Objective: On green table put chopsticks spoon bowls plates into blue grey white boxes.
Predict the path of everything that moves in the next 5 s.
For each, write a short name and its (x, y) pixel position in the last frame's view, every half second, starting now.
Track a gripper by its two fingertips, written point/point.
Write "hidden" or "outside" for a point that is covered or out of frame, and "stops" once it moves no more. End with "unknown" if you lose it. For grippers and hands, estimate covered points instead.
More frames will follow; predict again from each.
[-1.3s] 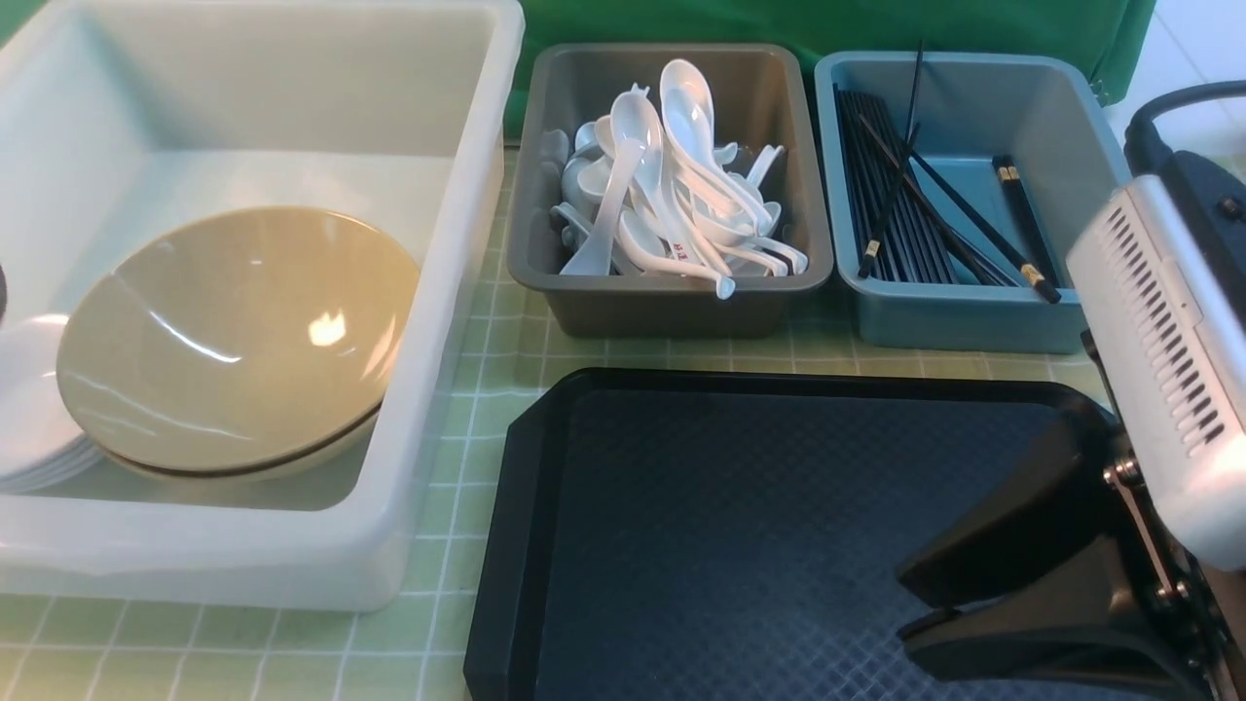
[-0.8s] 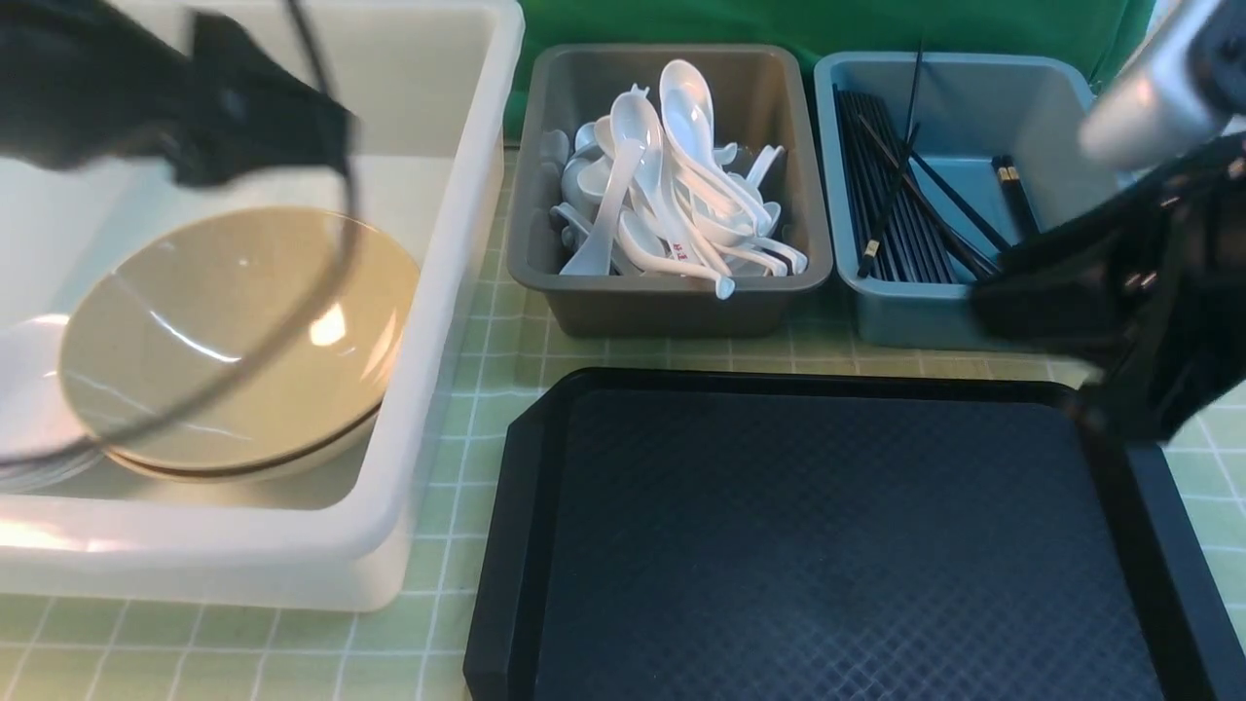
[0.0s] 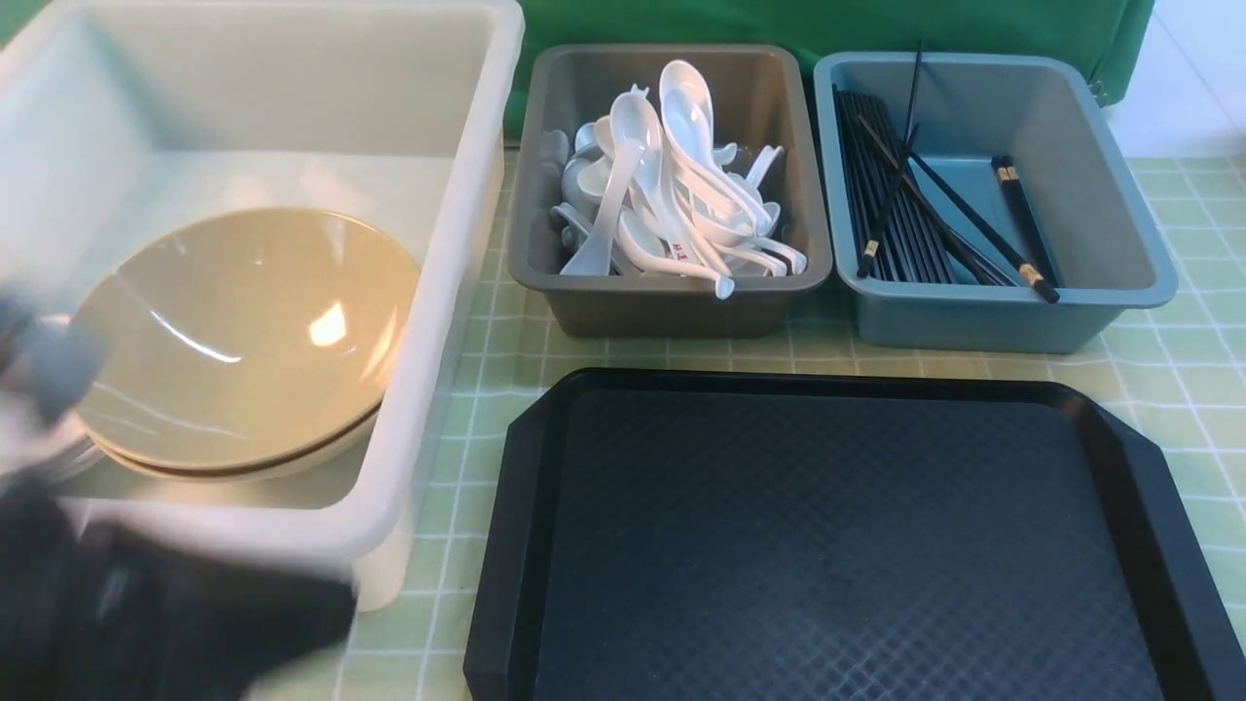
robot's left gripper: (330, 607)/(330, 607) outside outside (78, 560)/(79, 560) (139, 630)/(139, 630) (155, 633)/(155, 633) stops

